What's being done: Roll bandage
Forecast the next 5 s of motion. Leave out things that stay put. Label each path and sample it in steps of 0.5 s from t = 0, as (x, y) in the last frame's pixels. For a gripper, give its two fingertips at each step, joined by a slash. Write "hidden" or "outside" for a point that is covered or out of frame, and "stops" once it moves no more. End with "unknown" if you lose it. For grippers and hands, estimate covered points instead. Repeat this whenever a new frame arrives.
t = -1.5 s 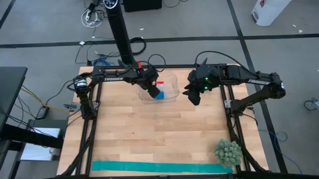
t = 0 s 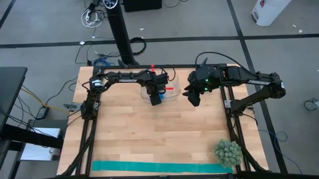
robot's left gripper: (154, 95)/(155, 98) (152, 89)/(153, 93) (170, 85)/(170, 88) (163, 97)/(163, 98) (148, 103)/(148, 103) (141, 101)/(141, 101) (139, 101)/(139, 101) (138, 106)/(138, 106) (135, 111)/(135, 111) (130, 116)/(130, 116) (129, 117)/(129, 118)
robot's right gripper: (183, 95)/(185, 90) (183, 94)/(185, 90) (191, 92)/(191, 88) (198, 96)/(196, 92) (195, 101)/(194, 99) (194, 103)/(194, 103) (195, 103)/(195, 103) (197, 105)/(197, 105) (197, 109)/(197, 109) stops

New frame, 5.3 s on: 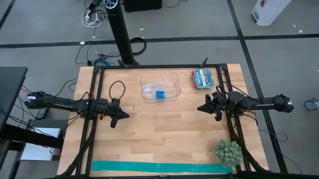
robot's left gripper: (129, 117)/(129, 117) (129, 115)/(129, 115) (124, 110)/(124, 111) stops
robot's right gripper: (197, 109)/(197, 109) (201, 106)/(201, 106) stops

